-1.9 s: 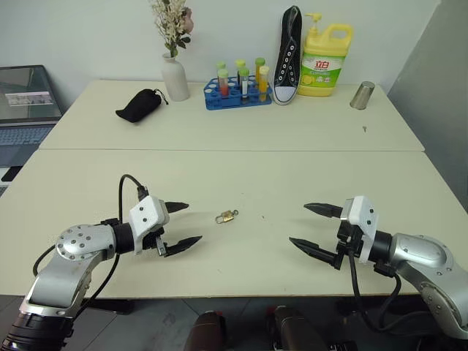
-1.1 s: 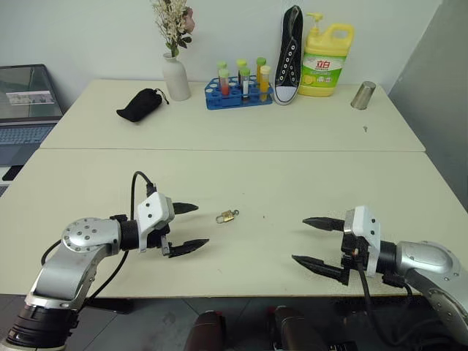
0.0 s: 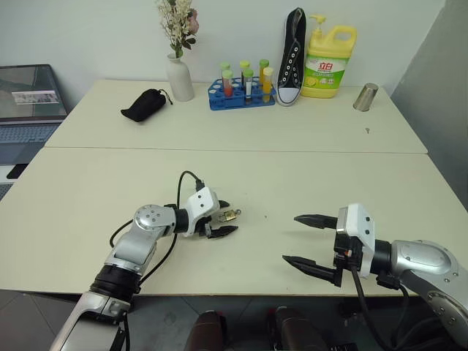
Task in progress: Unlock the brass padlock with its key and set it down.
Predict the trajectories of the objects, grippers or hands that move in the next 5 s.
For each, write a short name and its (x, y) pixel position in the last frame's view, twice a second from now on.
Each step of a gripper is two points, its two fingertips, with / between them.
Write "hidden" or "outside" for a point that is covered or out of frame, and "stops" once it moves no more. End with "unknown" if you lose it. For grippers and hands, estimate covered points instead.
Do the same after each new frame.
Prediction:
brass padlock: (227, 216) (227, 217) (247, 205) (252, 204) (252, 206) stops
small silver key: (238, 212) (238, 215) (259, 205) (265, 204) stops
left gripper: (230, 205)/(238, 227) (234, 210)/(238, 223) (258, 199)/(257, 212) (264, 197)/(262, 209) (263, 200)/(261, 211) (263, 200)/(261, 212) (264, 203)/(262, 214) (263, 199)/(261, 211) (261, 198)/(260, 209) (260, 198)/(259, 210) (262, 202)/(260, 213)
right gripper: (293, 219)/(282, 256) (294, 217)/(282, 253) (306, 205)/(289, 237) (288, 194)/(272, 222) (273, 192)/(261, 217) (265, 205)/(261, 213) (264, 208)/(263, 212) (262, 205)/(261, 207) stops

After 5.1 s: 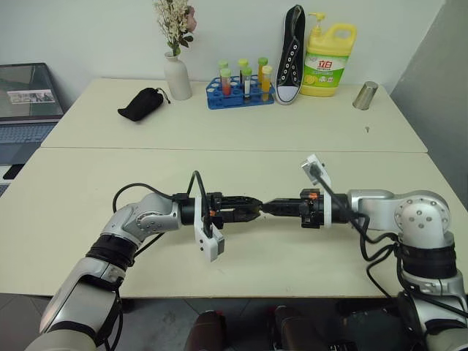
brass padlock: (250, 209) (250, 212) (250, 210) (250, 209) (251, 209) (258, 205) (259, 202) (260, 200) stops
left gripper: (263, 203)/(260, 214) (263, 206)/(260, 218) (264, 204)/(260, 216) (263, 201)/(261, 216) (264, 198)/(261, 216) (261, 202)/(258, 217) (259, 198)/(257, 207) (257, 194)/(254, 198) (259, 205)/(257, 207) (263, 195)/(260, 198) (262, 192)/(260, 195)
right gripper: (261, 206)/(261, 208) (278, 195)/(265, 220) (265, 196)/(254, 216) (253, 203)/(250, 212) (251, 205)/(250, 210) (258, 204)/(256, 208) (261, 201)/(259, 206) (264, 198)/(263, 205) stops

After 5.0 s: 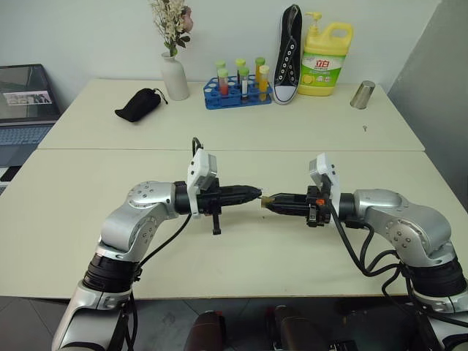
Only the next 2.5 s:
brass padlock: (263, 200) (263, 201) (261, 206) (259, 219) (265, 225) (265, 227)
left gripper: (262, 192)/(260, 195) (257, 192)/(254, 201) (230, 199)/(230, 232) (234, 202)/(232, 242) (239, 213)/(235, 254) (233, 209)/(235, 246)
right gripper: (266, 198)/(265, 205) (266, 200)/(265, 207) (264, 207)/(263, 213) (262, 220)/(260, 224) (275, 221)/(266, 230) (293, 219)/(282, 246)

